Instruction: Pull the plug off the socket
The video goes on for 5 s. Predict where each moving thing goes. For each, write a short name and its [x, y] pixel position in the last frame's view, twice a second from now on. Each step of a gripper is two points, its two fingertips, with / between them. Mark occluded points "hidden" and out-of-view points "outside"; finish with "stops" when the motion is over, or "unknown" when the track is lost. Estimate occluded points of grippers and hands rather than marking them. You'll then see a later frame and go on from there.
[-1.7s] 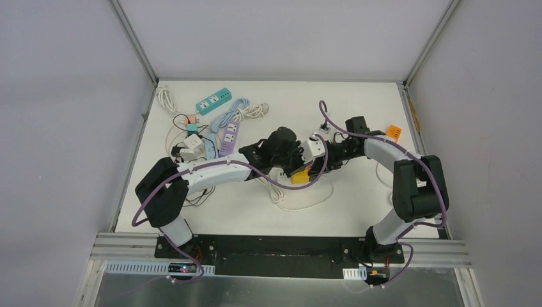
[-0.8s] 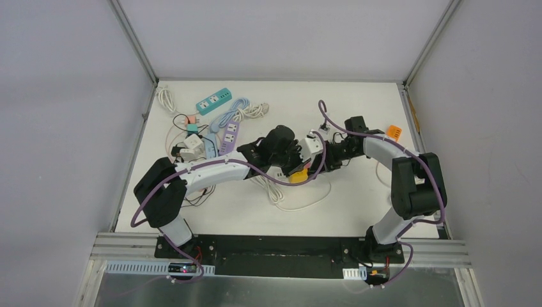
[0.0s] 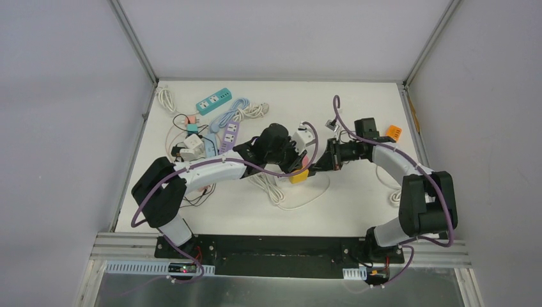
pink plug adapter: [305, 161] [305, 160] [304, 162] [305, 160] [305, 158] [306, 157] [306, 158] [303, 155] [299, 151] stops
yellow cube socket: [298, 175] [298, 175] [297, 175] [297, 175] [297, 174] [296, 173] [296, 173] [296, 170] [295, 166] stops
black plug with thin cable: [312, 171] [312, 171] [311, 170] [311, 170] [310, 169] [309, 167] [308, 166] [308, 161] [307, 155] stops
robot's left gripper: [304, 165]/[305, 167] [303, 165]/[305, 167] [302, 164]/[304, 167] [304, 165]/[305, 167] [304, 163]/[305, 165] [304, 163]/[306, 165] [304, 163]/[306, 165] [305, 159]/[307, 161] [299, 154]/[301, 155] stops
robot's right gripper: [311, 169]/[311, 169] [305, 170]/[305, 170] [305, 169]/[305, 169] [304, 169]/[304, 169] [304, 169]/[304, 169] [304, 169]/[304, 169] [304, 170]/[304, 170] [306, 174]/[306, 174] [313, 165]/[314, 164] [303, 163]/[304, 161] [299, 158]/[299, 158]

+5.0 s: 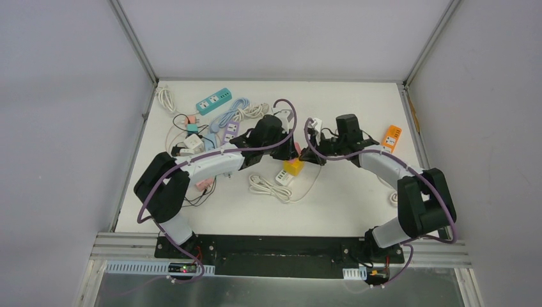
pink plug adapter: [296, 149] [298, 150] [298, 150] [297, 150] [298, 149] [299, 148] [300, 147] [306, 168] [309, 179] [311, 182] [312, 184]
robot's left gripper: [297, 155]/[300, 155] [300, 157]/[302, 158] [301, 155]/[303, 156] [300, 153]/[302, 154] [299, 152]/[301, 153] [296, 142]/[298, 143] [296, 147]/[298, 148] [307, 175]/[308, 176] [310, 184]/[311, 186] [313, 187]/[314, 189] [313, 188]/[314, 190]
robot's right gripper: [299, 159]/[299, 159] [299, 160]/[299, 160] [300, 160]/[300, 159] [299, 158]/[299, 158] [298, 158]/[298, 158] [296, 162]/[297, 158] [310, 175]/[310, 162] [316, 185]/[314, 171] [314, 183]/[314, 171] [310, 185]/[310, 181] [311, 184]/[310, 183]

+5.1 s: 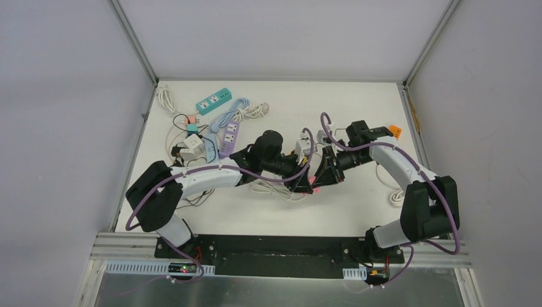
pink plug adapter: [313, 184] [313, 182] [335, 160] [360, 141] [367, 133] [376, 123] [375, 125] [375, 127] [375, 127] hidden [375, 127]
robot's left gripper: [312, 184]/[315, 190] [292, 154]/[304, 170] [268, 142]/[287, 154] [265, 143]/[284, 155] [263, 144]/[283, 155] [264, 145]/[283, 155] [264, 147]/[283, 156] [263, 145]/[283, 154] [265, 147]/[284, 153] [273, 157]/[291, 163] [292, 152]/[311, 167]
robot's right gripper: [311, 185]/[311, 183] [316, 181]/[316, 180] [338, 159]/[339, 158] [363, 140]/[365, 141] [368, 132]/[370, 132] [378, 121]/[381, 122] [375, 123]/[381, 125] [377, 116]/[397, 120] [372, 104]/[391, 99] [339, 158]/[339, 144] [336, 162]/[345, 153]

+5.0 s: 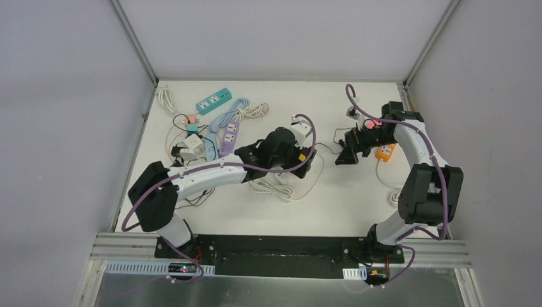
yellow cube socket: [297, 160] [297, 160] [297, 160] [305, 170] stops
white power strip: [293, 167] [293, 167] [293, 166] [298, 168] [302, 171] [302, 173] stops
black plug with thin cable: [307, 152] hidden hidden [316, 166] [316, 168] [317, 170] stops
robot's left gripper: [292, 153]/[311, 167] [292, 154]/[307, 170] [294, 157]/[302, 167] [299, 161]/[304, 173] [302, 166]/[304, 179] [302, 167]/[305, 180] stops
robot's right gripper: [336, 162]/[345, 153] [336, 159]/[346, 152] [336, 160]/[346, 153] [336, 163]/[345, 154] [334, 176]/[331, 157] [330, 177]/[326, 159] [328, 178]/[325, 158] [320, 181]/[316, 165] [317, 178]/[315, 168] stops

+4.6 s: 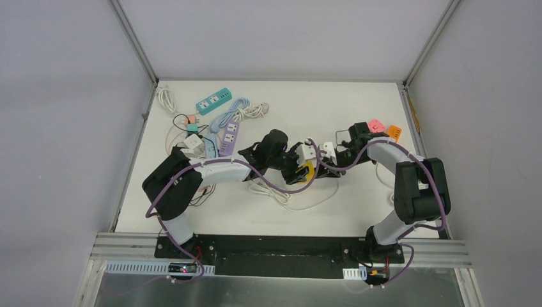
black plug with thin cable: [321, 171] [321, 172] [322, 174] [325, 175] [348, 148] [362, 135] [371, 135] [375, 136] [376, 137] [376, 137] hidden
robot's left gripper: [305, 168]/[308, 181] [305, 169]/[308, 182] [305, 170]/[307, 182] [305, 170]/[308, 183] [304, 169]/[309, 181] [295, 171]/[305, 189] [291, 156]/[304, 175] [278, 151]/[295, 166] [267, 150]/[287, 159] [269, 152]/[288, 160] [269, 156]/[287, 165]
robot's right gripper: [317, 176]/[316, 170] [318, 177]/[317, 171] [318, 179]/[317, 174] [324, 178]/[323, 172] [345, 149]/[347, 145] [361, 132]/[366, 131] [369, 135]/[374, 135] [372, 134]/[387, 134] [367, 128]/[382, 123] [339, 159]/[341, 143] [324, 176]/[317, 157]

